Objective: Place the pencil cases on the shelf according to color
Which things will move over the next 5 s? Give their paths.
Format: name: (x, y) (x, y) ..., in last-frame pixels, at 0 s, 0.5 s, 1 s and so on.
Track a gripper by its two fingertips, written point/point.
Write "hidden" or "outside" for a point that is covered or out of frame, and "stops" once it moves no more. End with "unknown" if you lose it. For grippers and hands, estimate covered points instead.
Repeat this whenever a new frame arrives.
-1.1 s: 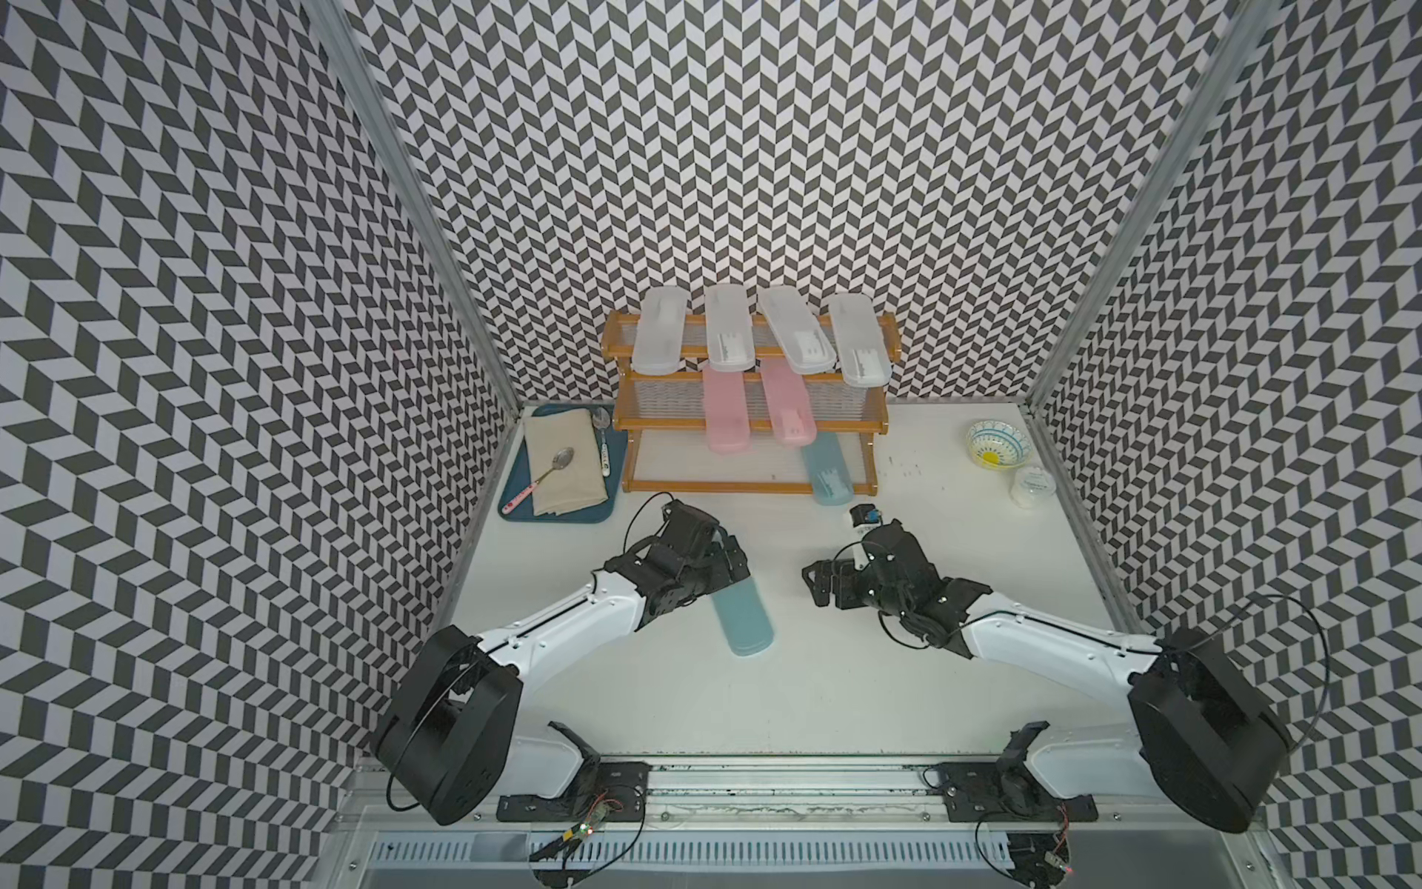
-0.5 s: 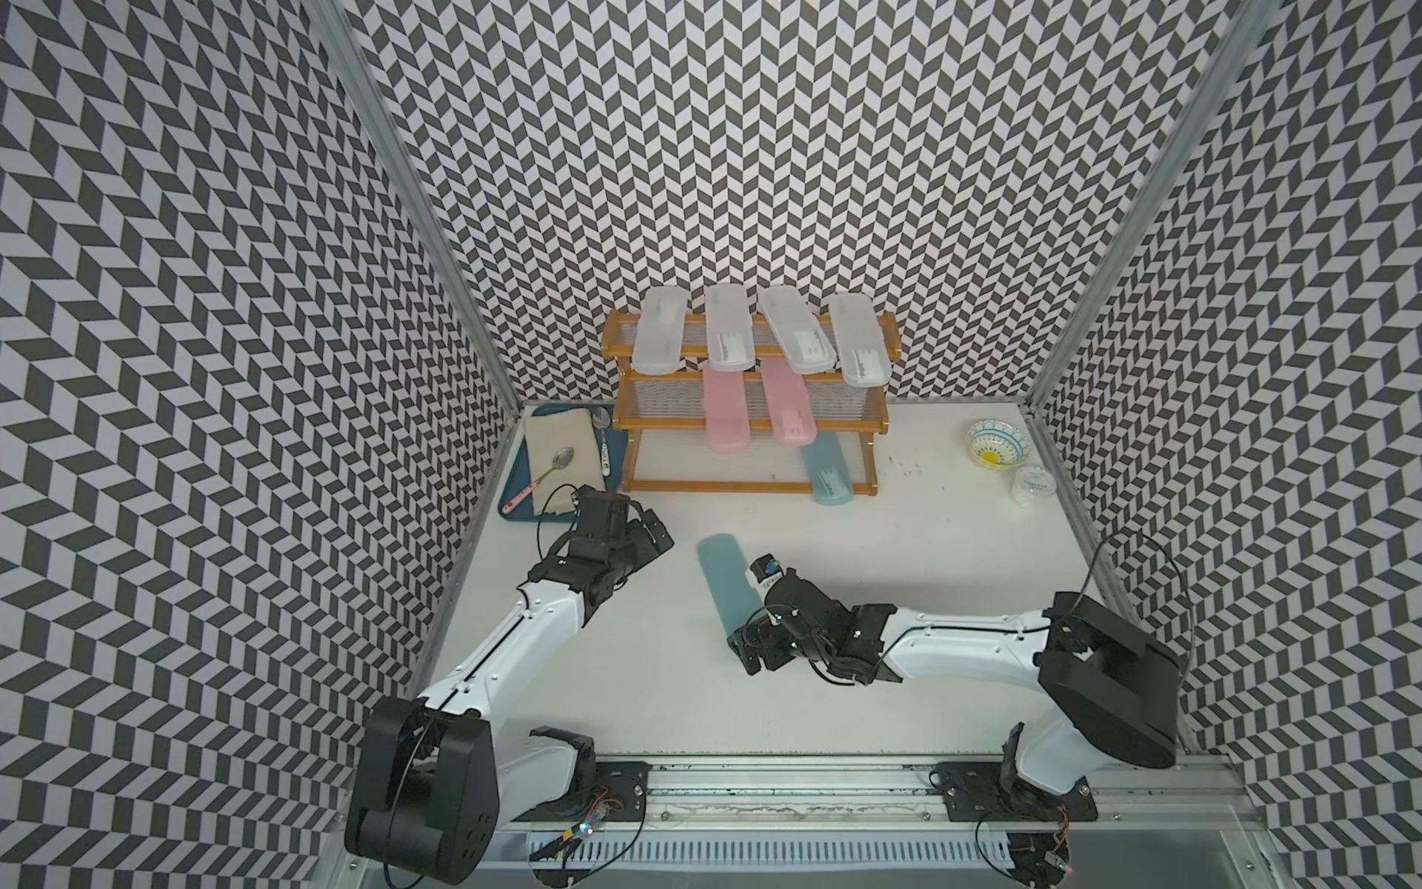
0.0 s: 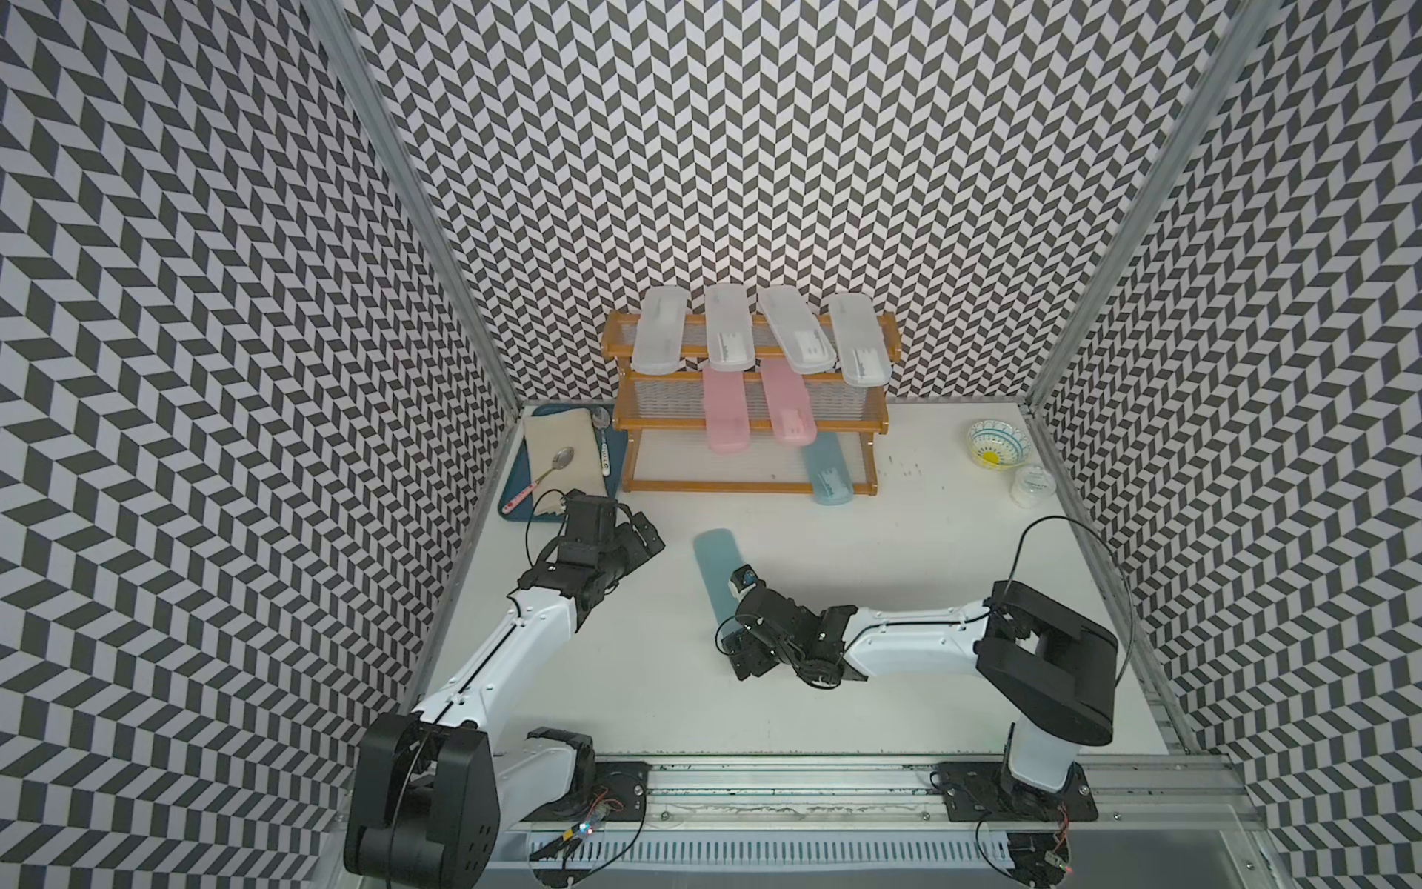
teal pencil case: (726, 582) (726, 582) (738, 580) (718, 543) (686, 502) (688, 471) stops
robot's left gripper: (608, 561)/(653, 529) (609, 565)/(653, 533) (599, 560)/(644, 528) (571, 507)/(619, 475) (552, 501)/(604, 473) (560, 507)/(611, 479) (566, 507)/(616, 481) (574, 504)/(625, 482) (591, 487)/(644, 477) (563, 501)/(618, 484) (565, 488)/(621, 479)
robot's right gripper: (724, 649)/(767, 622) (721, 640)/(764, 616) (735, 633)/(773, 615) (703, 575)/(744, 561) (675, 545)/(713, 536) (672, 504)/(709, 501) (666, 486)/(710, 487) (663, 512)/(711, 508) (814, 520)/(870, 516) (941, 503)/(1001, 516) (958, 503)/(1017, 516)

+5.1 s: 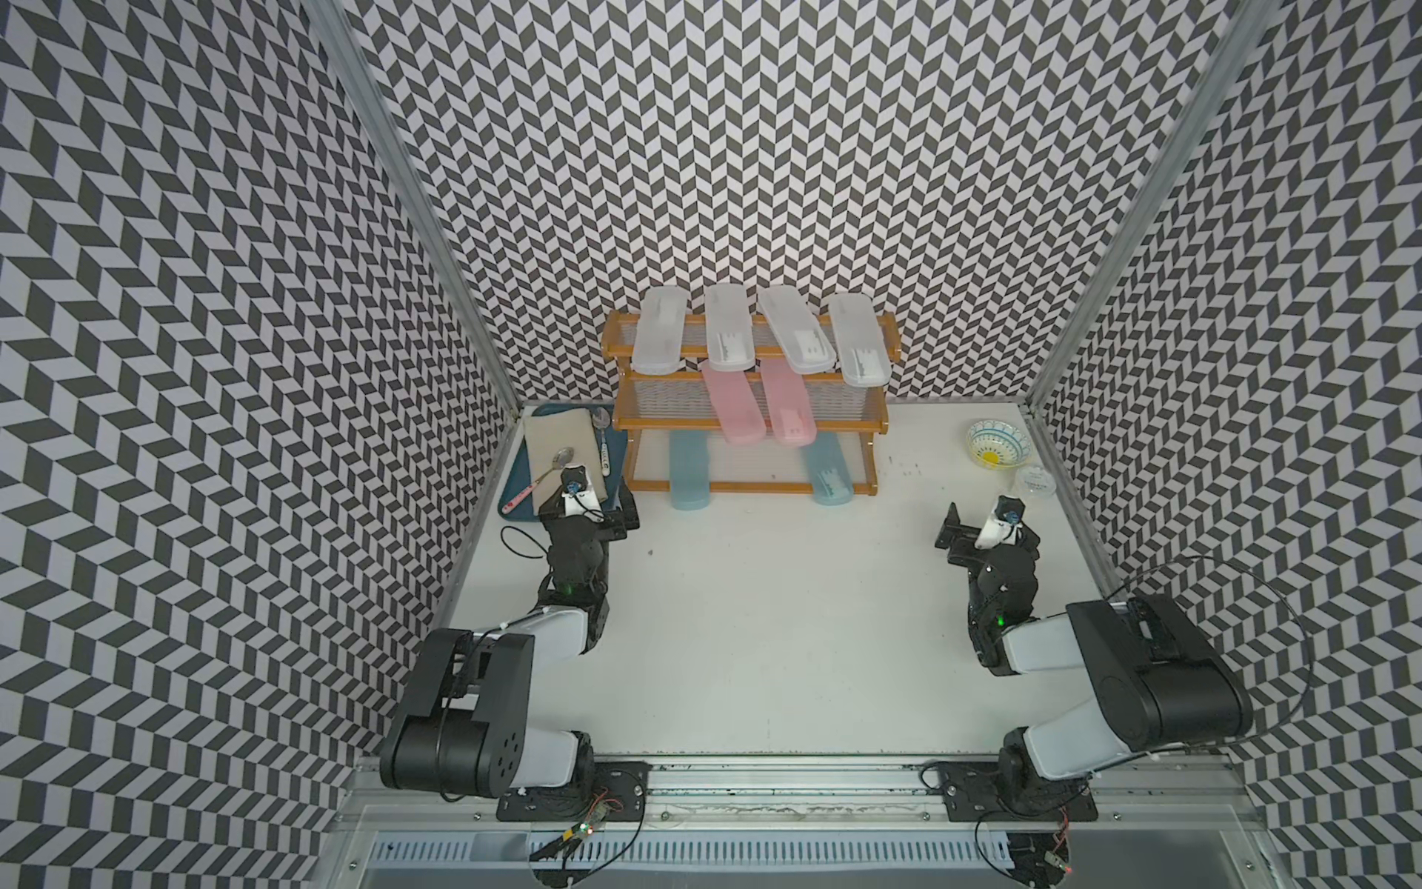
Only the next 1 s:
robot's left gripper: (564, 488)/(621, 480) (566, 518)/(622, 511) (572, 508)/(627, 506)

